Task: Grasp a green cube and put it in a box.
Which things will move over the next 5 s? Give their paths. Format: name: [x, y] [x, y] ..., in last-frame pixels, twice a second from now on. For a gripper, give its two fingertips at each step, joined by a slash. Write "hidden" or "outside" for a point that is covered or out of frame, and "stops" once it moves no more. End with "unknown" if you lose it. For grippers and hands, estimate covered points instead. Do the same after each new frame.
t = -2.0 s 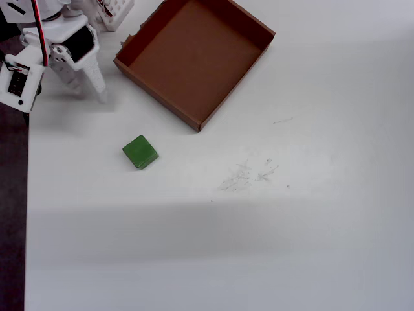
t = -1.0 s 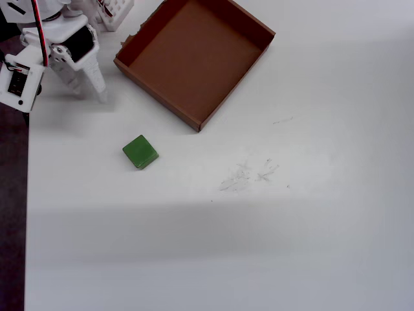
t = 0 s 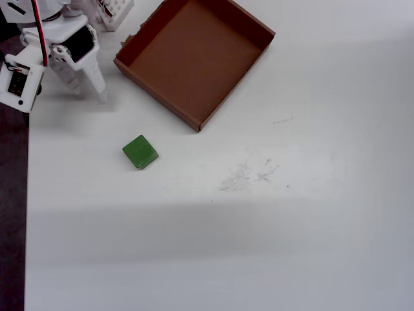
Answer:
white robot gripper: [105, 102]/[80, 95] [106, 102]/[81, 95] [109, 102]/[78, 99] [125, 107]/[88, 119] [135, 118]/[101, 137] [138, 125]/[108, 146] [141, 133]/[114, 155] [145, 137]/[120, 160] [153, 141]/[127, 164] [153, 142]/[129, 163] [150, 144]/[130, 162]

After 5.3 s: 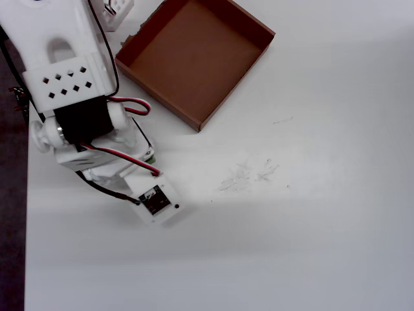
green cube: [140, 152] [147, 139] [179, 110] [213, 60] [202, 43] hidden hidden hidden hidden [199, 62] [199, 62]
white robot gripper: [149, 145]/[130, 161] [157, 131]/[137, 149] [190, 98]/[167, 119] [221, 48]/[203, 71] [210, 32]/[193, 54] [208, 44]/[192, 65] [208, 50]/[191, 72] [211, 52]/[189, 79] [178, 74]/[148, 94] [120, 95]/[85, 99] [98, 96]/[69, 91]

